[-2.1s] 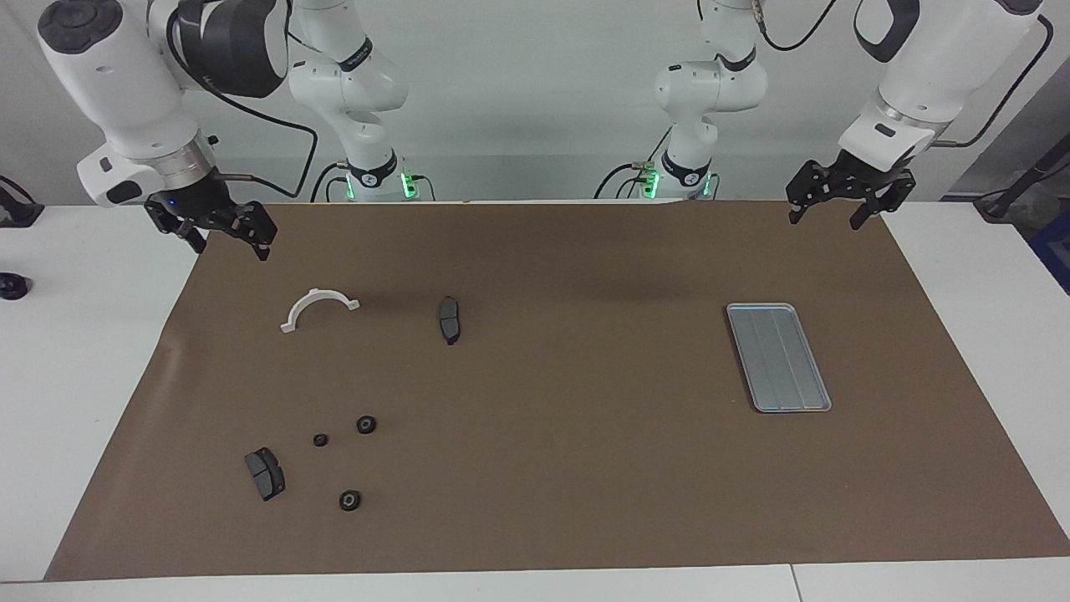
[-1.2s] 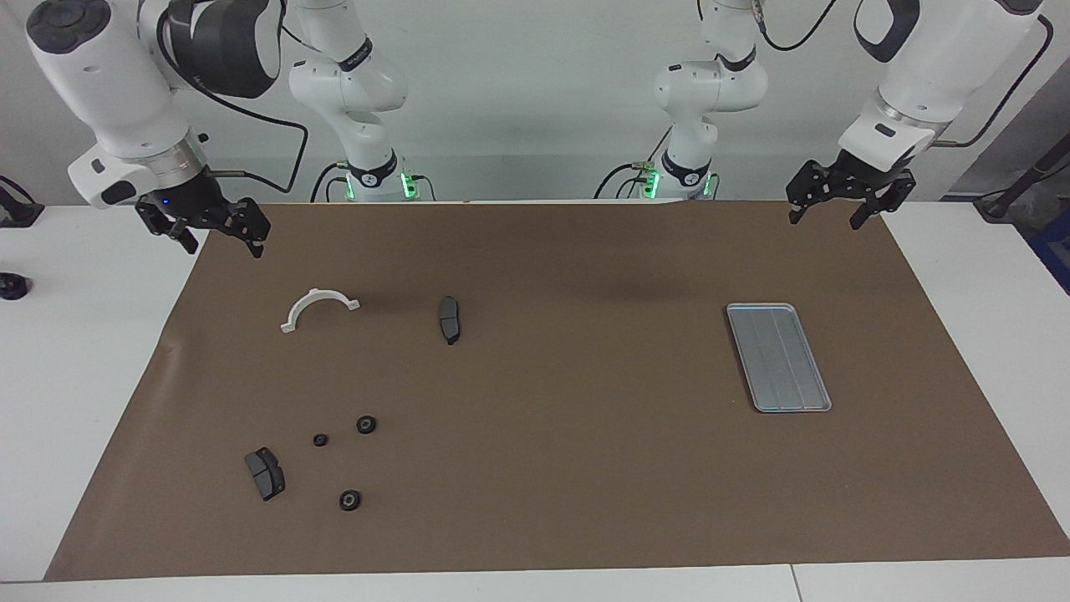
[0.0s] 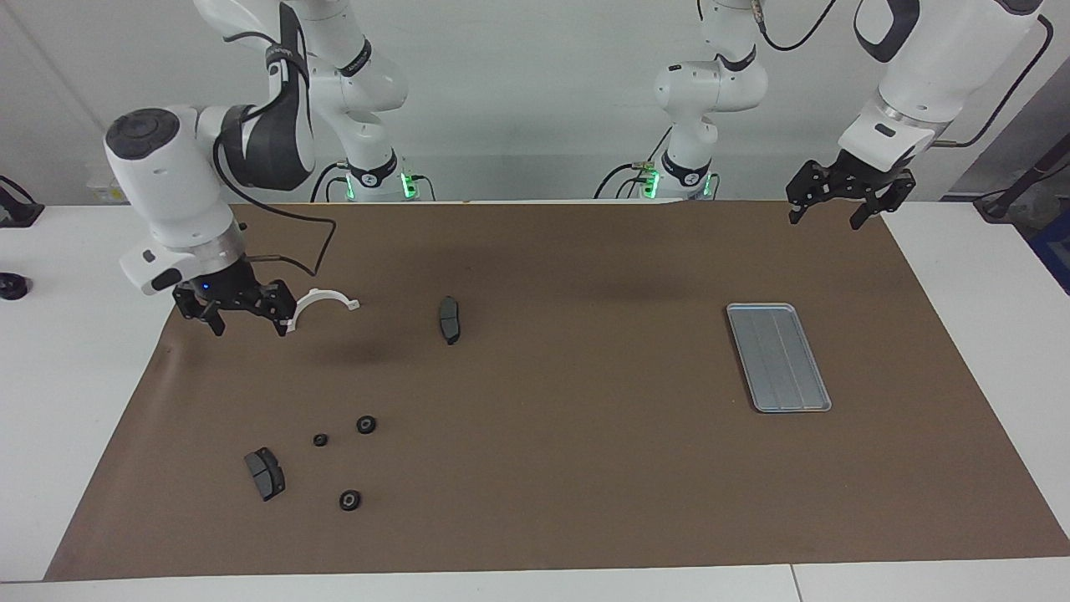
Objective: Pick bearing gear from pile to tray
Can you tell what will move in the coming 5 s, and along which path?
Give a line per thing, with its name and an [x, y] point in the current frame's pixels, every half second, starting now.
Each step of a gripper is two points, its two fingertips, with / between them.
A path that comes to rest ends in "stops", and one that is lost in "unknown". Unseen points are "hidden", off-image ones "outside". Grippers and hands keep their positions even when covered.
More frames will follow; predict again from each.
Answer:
small black bearing gear: [321, 440] [321, 440] [321, 440] [321, 440] [321, 440] [322, 439] [326, 438] [365, 434] [465, 424] [528, 397] [594, 359]
robot's right gripper: [243, 365]/[301, 364] [262, 425]/[315, 422] [296, 452]/[335, 451] [306, 442]/[332, 443] [310, 441]/[329, 442] [312, 442]/[325, 443] [317, 439]/[330, 439] [346, 439]/[360, 438] [470, 426]/[483, 423] [570, 383]/[582, 380] [610, 352]/[621, 349]

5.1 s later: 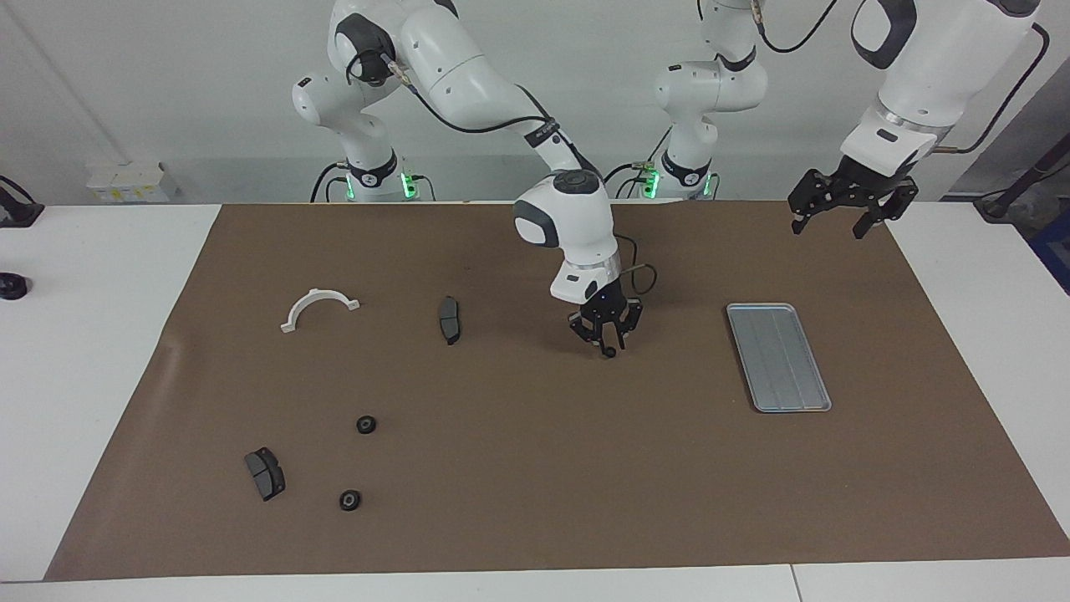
small black bearing gear: [609, 351] [609, 358] [609, 358] [608, 358] [606, 360] [605, 360] [614, 360] [718, 351] [776, 360] [787, 380] [787, 380]
black bearing gear: [366, 425] [366, 425] [366, 425] [366, 425] [368, 425] [373, 425] [373, 425] [373, 425] [394, 424] [428, 422] [546, 387]
robot's left gripper: [801, 229]/[858, 232] [794, 255]/[847, 252] [680, 326]/[724, 311] [606, 370]/[644, 350] [602, 370]/[625, 356] [601, 370]/[619, 360] [613, 367]/[622, 362] [714, 348]/[725, 344] [807, 355]/[818, 353] [791, 383]/[801, 382] [783, 372]/[822, 368]
robot's right gripper: [606, 352]/[621, 349] [578, 367]/[602, 363] [456, 413]/[481, 415] [335, 433]/[360, 437] [357, 423]/[383, 425] [362, 420]/[390, 422] [356, 432]/[382, 433] [357, 432]/[383, 433] [362, 432]/[380, 433] [411, 433]/[430, 431] [536, 398]/[554, 392]

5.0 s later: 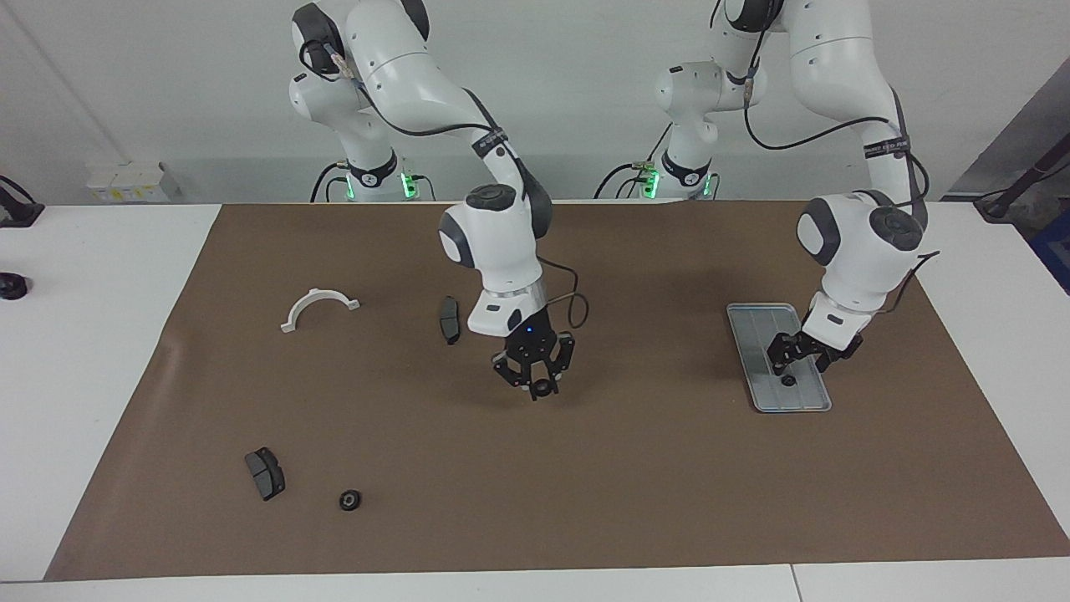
black bearing gear: [542, 388] [606, 379] [623, 380] [614, 401] [614, 401] [614, 401] [613, 402] [611, 404] [627, 398] [729, 355] [761, 335]
robot's left gripper: [782, 375]/[820, 371] [783, 318]/[833, 314] [729, 322]/[777, 313] [708, 347]/[752, 333] [629, 384]/[663, 360] [612, 406]/[641, 378] [611, 418]/[632, 396] [610, 415]/[623, 401] [620, 411]/[631, 400] [732, 359]/[746, 351] [778, 340]/[791, 334]
robot's right gripper: [530, 400]/[548, 394] [604, 393]/[622, 387] [614, 390]/[635, 384] [572, 404]/[599, 399] [416, 425]/[445, 425] [301, 453]/[331, 452] [334, 482]/[367, 479] [322, 491]/[356, 486] [322, 498]/[356, 492] [333, 498]/[367, 492] [334, 501]/[365, 494]

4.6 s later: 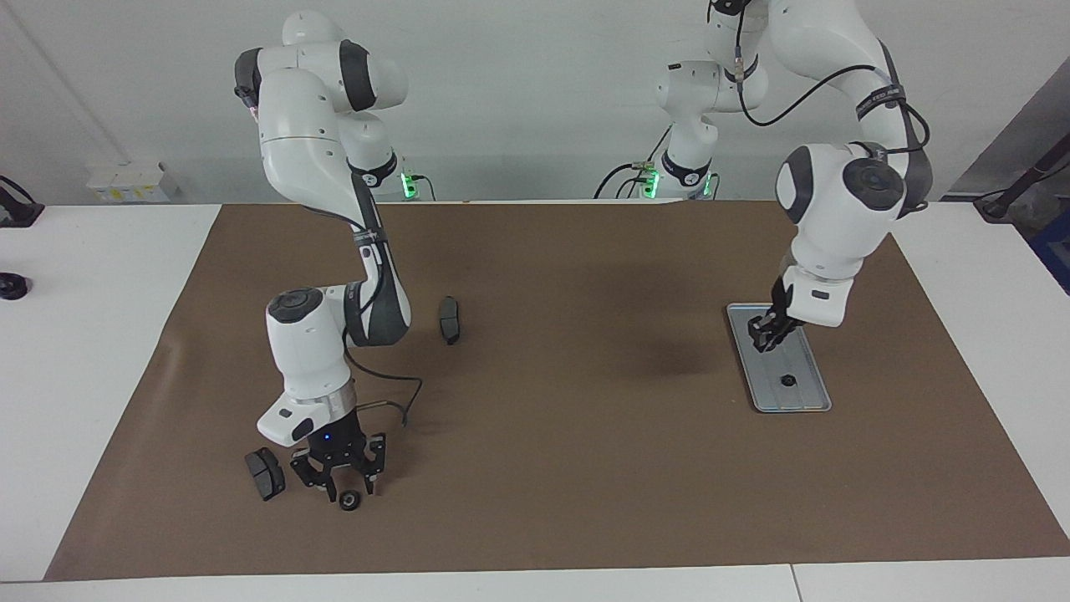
black bearing gear: [349, 500] [349, 500] [349, 500] [349, 500] [349, 500] [353, 501] [398, 497] [523, 463] [594, 418] [637, 390] [624, 390]
robot's left gripper: [764, 348]/[778, 341] [769, 338]/[782, 332] [758, 335]/[771, 329] [760, 340]/[798, 325] [781, 323]/[825, 311] [794, 302]/[842, 293] [763, 293]/[814, 287] [760, 289]/[812, 284] [760, 289]/[812, 284] [763, 289]/[815, 284] [757, 315]/[804, 303]
robot's right gripper: [334, 498]/[368, 492] [334, 501]/[364, 494] [333, 501]/[362, 494] [336, 501]/[362, 495] [338, 501]/[360, 495] [341, 502]/[361, 496] [380, 499]/[399, 493] [518, 463]/[535, 455] [600, 417]/[616, 409] [646, 380]/[668, 370] [640, 383]/[664, 372]

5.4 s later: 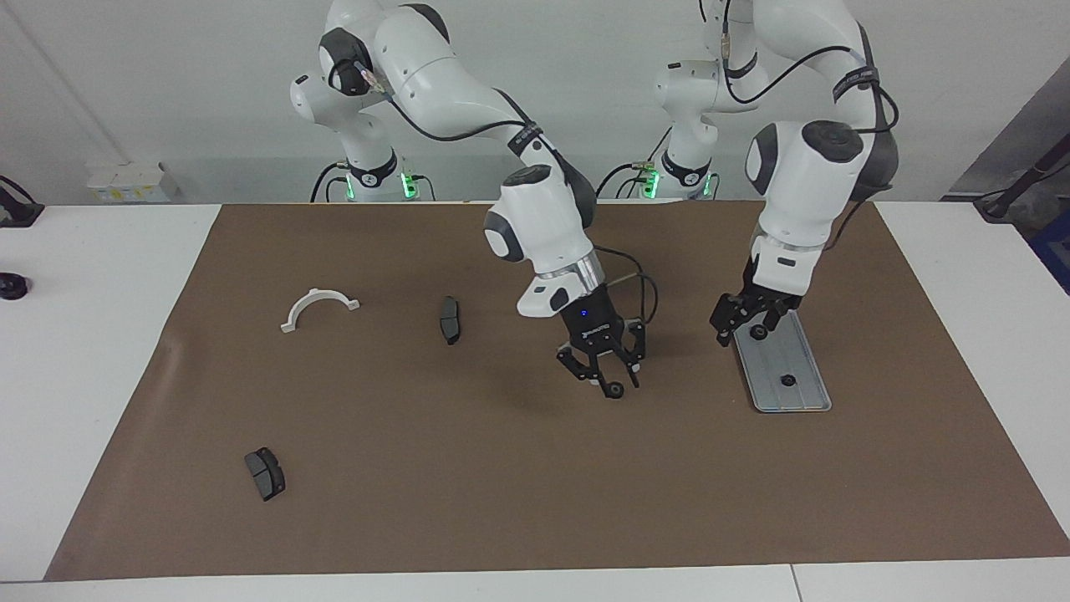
black bearing gear: [614, 390] [614, 390] [614, 390] [614, 390] [664, 381] [785, 341] stops
robot's left gripper: [682, 362]/[719, 343] [606, 400]/[637, 373] [610, 405]/[633, 384] [611, 399]/[622, 389] [647, 396]/[659, 386] [783, 346]/[797, 339] [796, 343]/[810, 337] [784, 340]/[797, 335] [786, 340]/[825, 330] [774, 305]/[825, 304] [753, 268]/[806, 270]
robot's right gripper: [565, 403]/[595, 396] [435, 428]/[466, 428] [328, 376]/[359, 379] [303, 287]/[335, 289] [296, 262]/[329, 263] [262, 263]/[323, 257] [264, 264]/[325, 261] [276, 265]/[335, 264] stops

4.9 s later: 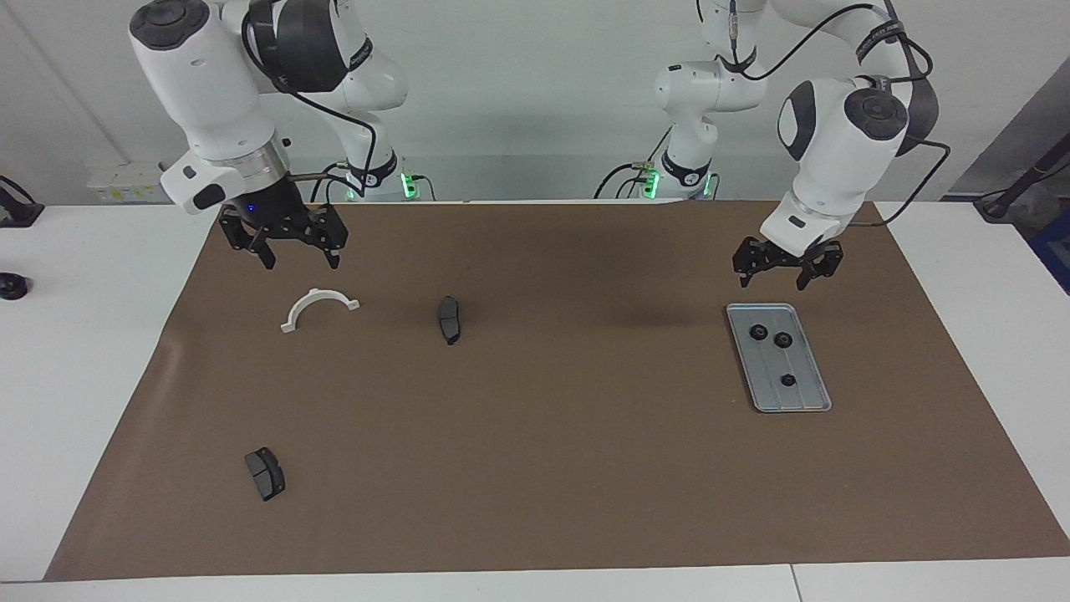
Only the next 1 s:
robot's left gripper: [749, 275]/[802, 277] [780, 225]/[837, 226] [788, 219]/[845, 220]

